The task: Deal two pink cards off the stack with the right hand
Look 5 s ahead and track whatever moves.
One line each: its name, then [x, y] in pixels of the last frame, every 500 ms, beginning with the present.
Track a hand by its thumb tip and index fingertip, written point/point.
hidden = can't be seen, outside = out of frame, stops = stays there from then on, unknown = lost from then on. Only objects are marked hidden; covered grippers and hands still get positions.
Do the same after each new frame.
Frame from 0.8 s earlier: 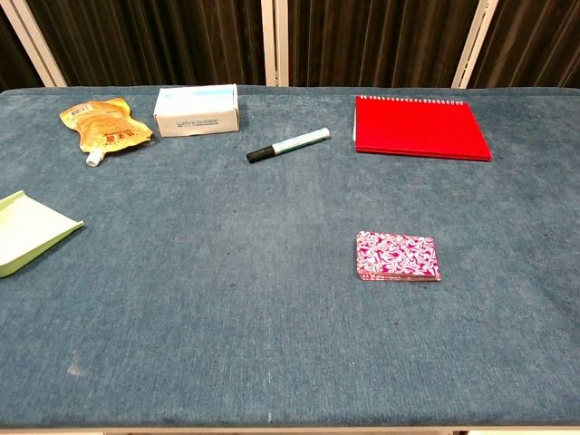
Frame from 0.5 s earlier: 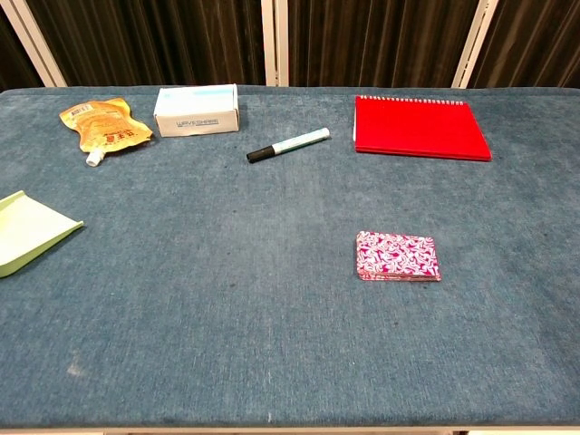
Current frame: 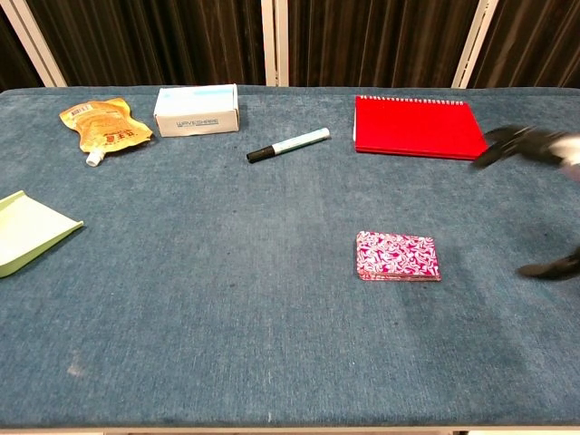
pink patterned card: [397, 254] [397, 254] [397, 254] [397, 254] [396, 256] [405, 227] [424, 199] [435, 186] stops
right hand: [518, 271]/[473, 165] [445, 283]/[419, 208] [408, 287]/[390, 229] [401, 284]/[386, 233] [399, 282]/[386, 237] [408, 254]/[394, 208] [427, 222]/[415, 183] [443, 206]/[428, 161] [444, 231]/[419, 174] [425, 273]/[397, 217] [408, 285]/[387, 233]

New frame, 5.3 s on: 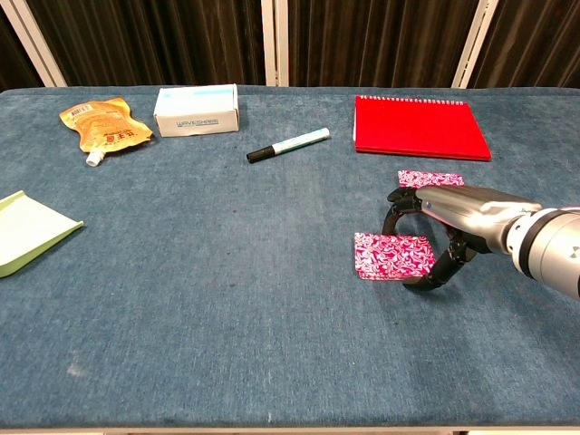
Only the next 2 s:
pink patterned card: [394, 256] [393, 256] [391, 246] [531, 198] [553, 241]
right hand: [404, 284]/[385, 236] [402, 282]/[386, 238] [401, 270]/[384, 227] [541, 227]/[523, 180] [572, 265]/[544, 212]

